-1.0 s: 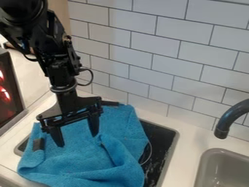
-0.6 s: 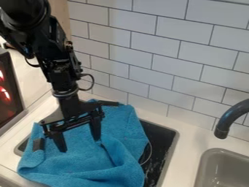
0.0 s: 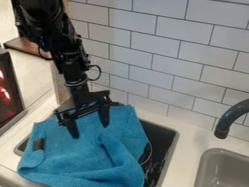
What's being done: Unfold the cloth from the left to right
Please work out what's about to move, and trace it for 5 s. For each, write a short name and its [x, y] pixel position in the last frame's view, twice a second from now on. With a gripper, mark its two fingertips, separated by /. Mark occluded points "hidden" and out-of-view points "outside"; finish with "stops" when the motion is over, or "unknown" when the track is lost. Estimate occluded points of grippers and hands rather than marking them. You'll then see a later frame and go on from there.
blue cloth: [86, 148] [86, 148] [86, 148] [87, 148] [87, 147] [91, 147] [102, 149] [106, 150] [105, 150] [103, 150] [103, 148]
black robot gripper: [77, 138]/[106, 127] [87, 141]/[113, 130] [103, 149]/[124, 142] [109, 149]/[119, 144] [113, 143]/[120, 139] [147, 141]/[154, 138] [180, 154]/[187, 155] [182, 168]/[195, 171] [174, 167]/[201, 170] [167, 157]/[204, 161] [165, 142]/[204, 147]

